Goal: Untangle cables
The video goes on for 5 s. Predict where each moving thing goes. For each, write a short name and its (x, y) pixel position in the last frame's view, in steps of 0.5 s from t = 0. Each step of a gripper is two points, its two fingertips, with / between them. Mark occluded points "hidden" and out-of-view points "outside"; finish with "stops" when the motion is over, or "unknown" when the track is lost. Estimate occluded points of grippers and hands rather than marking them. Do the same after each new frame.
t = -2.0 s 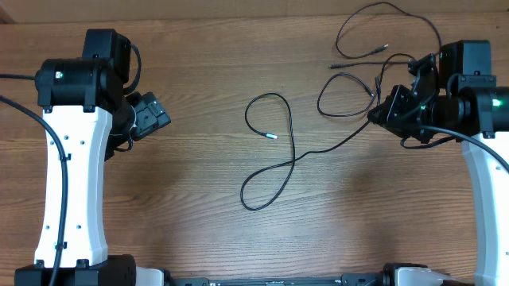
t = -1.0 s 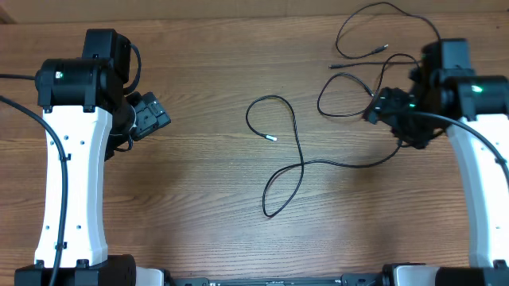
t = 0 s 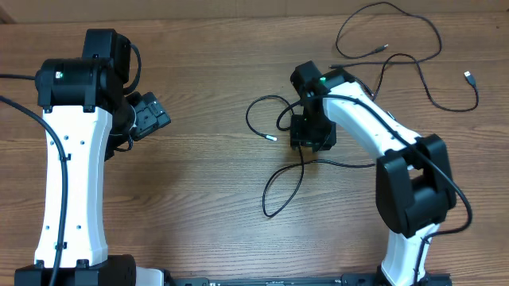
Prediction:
black cable with silver plugs: (303, 160) (303, 160) (303, 160) (304, 161) (302, 153) (304, 132) (341, 122) (414, 124) (457, 137) (440, 156) (434, 162)
robot's right gripper: (295, 149)/(312, 150) (294, 148)/(307, 149) (297, 144)/(306, 144) (301, 147)/(304, 147) (302, 148)/(302, 148) (306, 104)/(306, 104) (368, 86)/(368, 86) (492, 102)/(492, 102) outside (479, 160)/(479, 160) (462, 164)/(462, 164)

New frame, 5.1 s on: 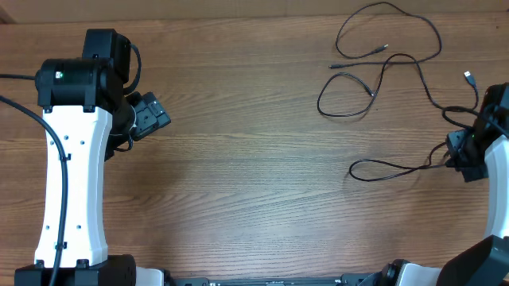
black cable with silver plugs: (433, 163) (429, 160) (422, 163) (421, 162) (421, 160) stops
robot's right gripper: (459, 162)/(459, 162) (452, 149)/(452, 150) (436, 153)/(444, 173) (417, 153)/(436, 184) (402, 171)/(419, 198) (388, 171)/(399, 185) (388, 170)/(397, 181) (412, 130)/(438, 161) (451, 135)/(470, 170) (471, 151)/(484, 181) (464, 161)/(474, 182)

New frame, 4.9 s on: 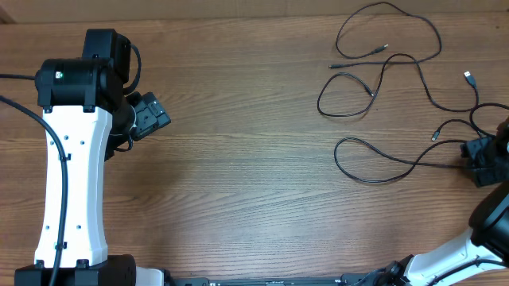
robot's right gripper: (466, 159)/(476, 181) (467, 164)/(472, 176) (465, 166)/(466, 169) (461, 166)/(461, 166) (456, 171)/(456, 171) (460, 139)/(476, 175) (398, 130)/(425, 159) (329, 144)/(354, 151) (329, 155)/(340, 157) (325, 161)/(333, 162) (328, 157)/(328, 157)

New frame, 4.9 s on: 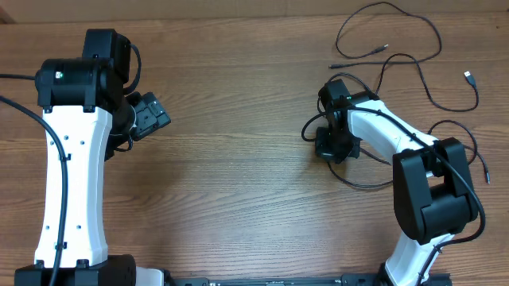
robot's right gripper: (328, 158)/(329, 158) (326, 149)/(326, 149) (325, 155)/(339, 158) (375, 111)/(409, 132) (450, 132)/(471, 165) (462, 146)/(477, 171) (455, 160)/(466, 177) (457, 165)/(462, 172) (455, 161)/(459, 167) (448, 156)/(462, 177) (455, 139)/(475, 173)

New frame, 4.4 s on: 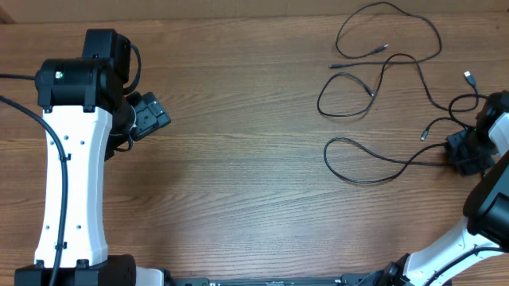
robot's right gripper: (451, 158)/(460, 172) (451, 146)/(471, 178) (436, 115)/(460, 150) (392, 122)/(427, 148) (354, 147)/(391, 160) (348, 150)/(386, 163) (345, 154)/(384, 167) (358, 190)/(397, 196) (358, 206)/(398, 213) (358, 208)/(398, 215) (362, 208)/(402, 215)

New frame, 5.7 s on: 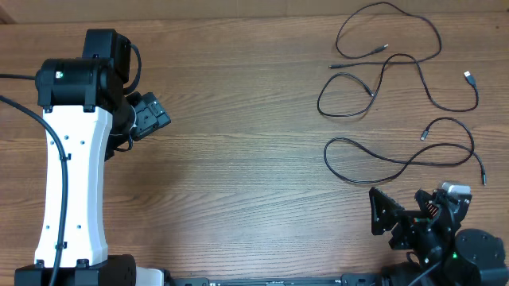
robot's right gripper: (373, 191)/(416, 191) (367, 179)/(407, 178) (361, 171)/(401, 165) (356, 166)/(396, 158) stops

